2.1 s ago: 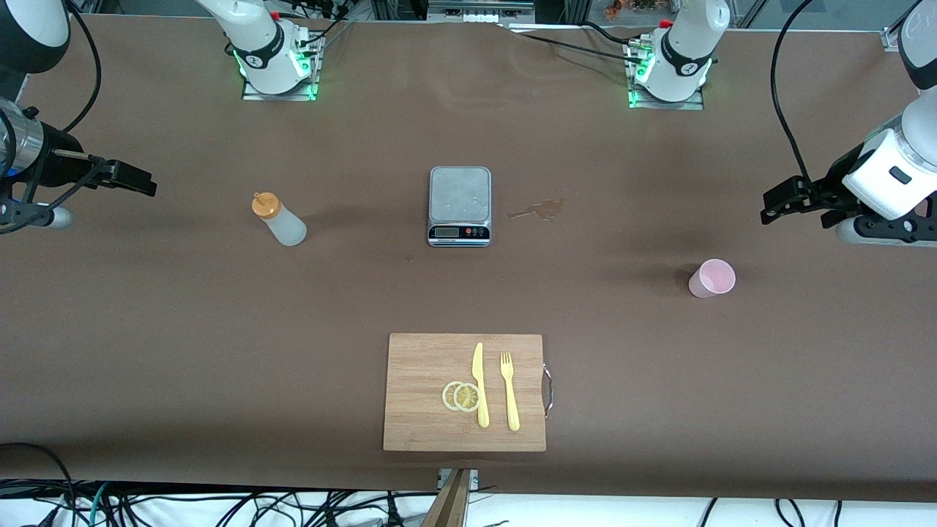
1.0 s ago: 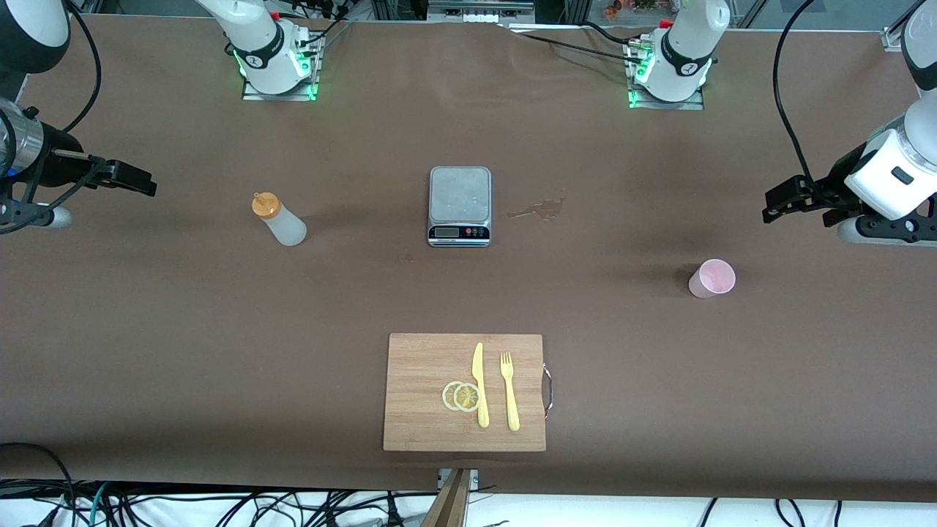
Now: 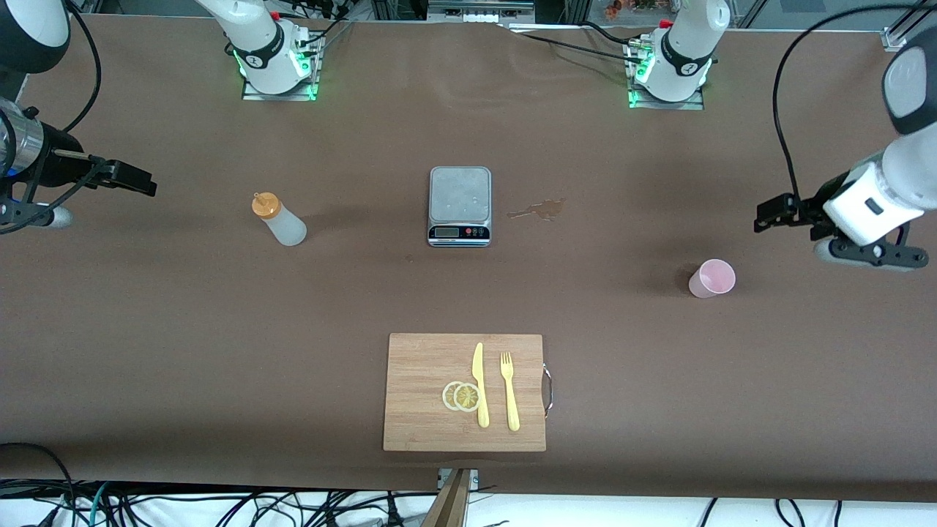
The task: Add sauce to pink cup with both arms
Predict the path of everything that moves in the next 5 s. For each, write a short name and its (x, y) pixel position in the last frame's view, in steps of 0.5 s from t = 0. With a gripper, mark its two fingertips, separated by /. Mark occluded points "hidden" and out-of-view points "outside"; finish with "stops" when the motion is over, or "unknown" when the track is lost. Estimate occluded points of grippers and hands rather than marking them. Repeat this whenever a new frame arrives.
pink cup: (712, 278) (712, 278) (712, 278) (712, 278) (704, 276) (690, 273) (628, 251) (528, 214) (480, 193) (468, 189) (467, 189)
robot's left gripper: (757, 228)/(809, 235) (733, 266)/(776, 272) (731, 278)/(770, 284) (720, 273)/(754, 277) (728, 275)/(738, 276) (732, 278)/(733, 278) (654, 255)/(655, 255) (539, 206)/(540, 207) (491, 182)/(492, 182) (482, 180)/(483, 180) (470, 186)/(491, 182)

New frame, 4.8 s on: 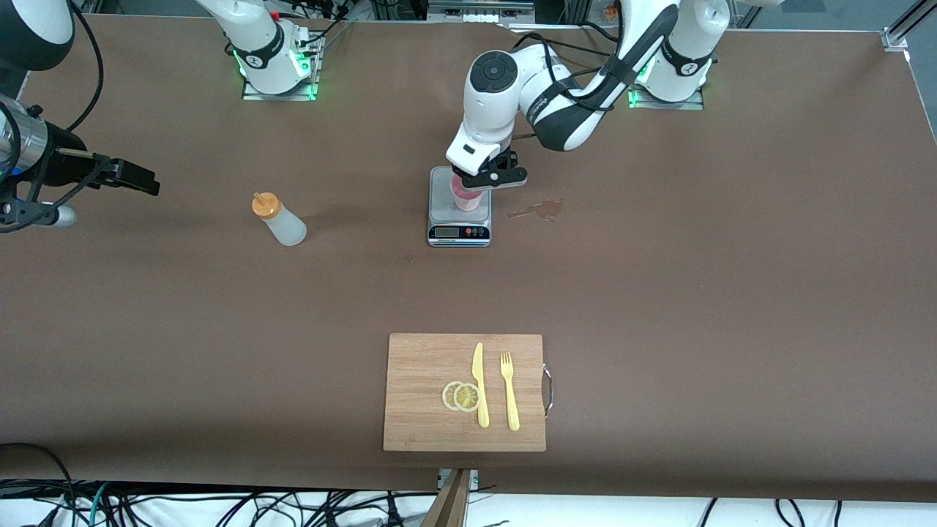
robot's left gripper: (476, 181)/(487, 180) (474, 195)/(514, 189) (590, 228)/(641, 226) (702, 228)/(759, 230) (756, 221)/(812, 223) stops
robot's right gripper: (101, 184)/(154, 190) (103, 178)/(156, 184) (106, 184)/(160, 176) (126, 195)/(156, 161) (158, 202)/(163, 156) (174, 203)/(162, 157) (198, 217)/(182, 174) (221, 230)/(208, 191) (246, 239)/(236, 202) (264, 243)/(253, 207) (283, 231)/(271, 197)

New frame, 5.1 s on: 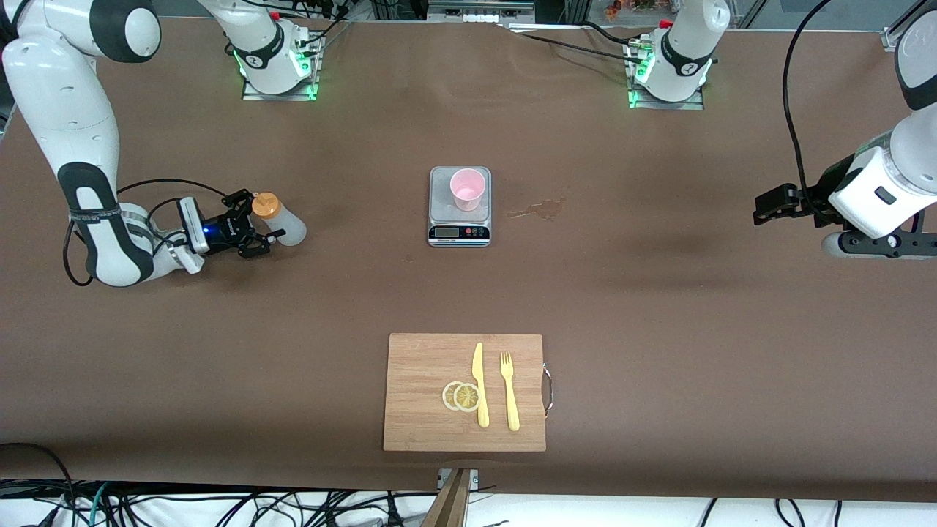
sauce bottle with orange cap: (280, 220) (279, 220) (275, 219) (271, 218) (272, 218) (294, 220) (329, 224) (355, 222) (379, 214) (387, 199) (389, 185)
robot's right gripper: (284, 229)/(272, 195) (293, 226)/(280, 194) (294, 214)/(289, 202) (291, 213)/(287, 203) (292, 214)/(287, 203) (318, 220)/(313, 209) (351, 229)/(346, 218) (373, 230)/(369, 218) (391, 221)/(389, 209) (391, 207)/(389, 195) (383, 190)/(383, 179)

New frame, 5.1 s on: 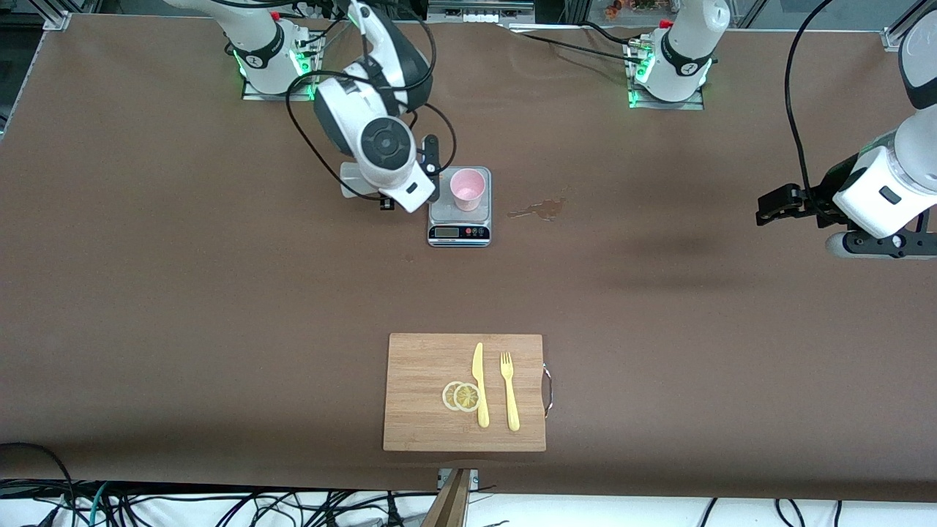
sauce bottle with orange cap: (389, 181) (397, 177) (404, 172) (405, 171) (404, 171) (407, 173) (408, 178) (400, 181) (384, 183) (354, 192) (325, 195)
robot's right gripper: (386, 189)/(386, 177) (394, 188)/(394, 177) (400, 188)/(400, 177) (401, 186)/(401, 176) (398, 188)/(399, 178) (405, 188)/(406, 178) (407, 193)/(408, 183) (401, 195)/(402, 184) (395, 192)/(396, 181) (356, 207)/(357, 195) (334, 204)/(335, 192)

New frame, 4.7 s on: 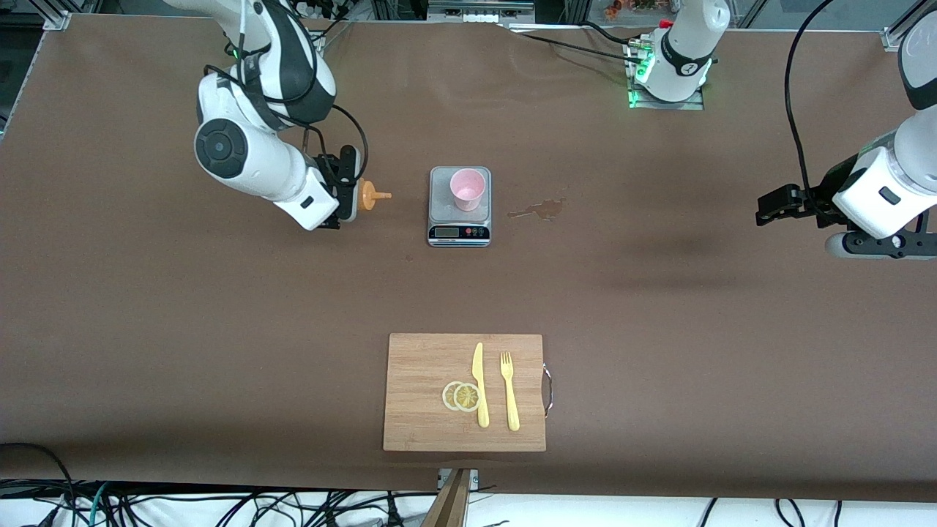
sauce bottle with orange cap: (338, 193) (314, 197) (274, 199) (252, 204) (255, 208) (255, 212) stops
robot's right gripper: (343, 207)/(344, 195) (321, 205)/(322, 193) (286, 211)/(287, 199) (271, 209)/(269, 198) (282, 209)/(279, 199) (277, 212)/(274, 202) (270, 215)/(268, 205) (267, 222)/(261, 197) (238, 231)/(230, 194) (190, 230)/(183, 192) (164, 232)/(155, 190)

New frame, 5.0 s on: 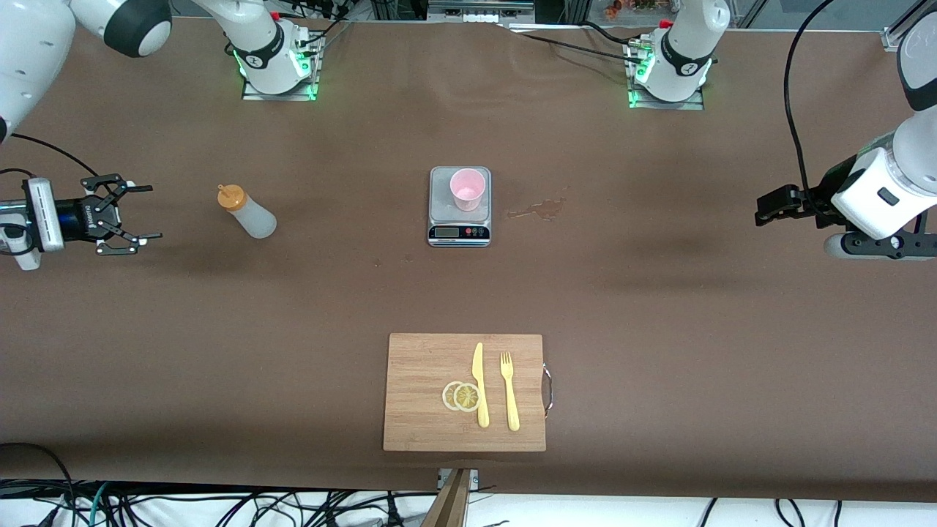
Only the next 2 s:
robot's right gripper: (162, 233)/(153, 190) (153, 240)/(149, 193) (131, 222)/(142, 175) (119, 200)/(154, 169) (85, 176)/(137, 156)

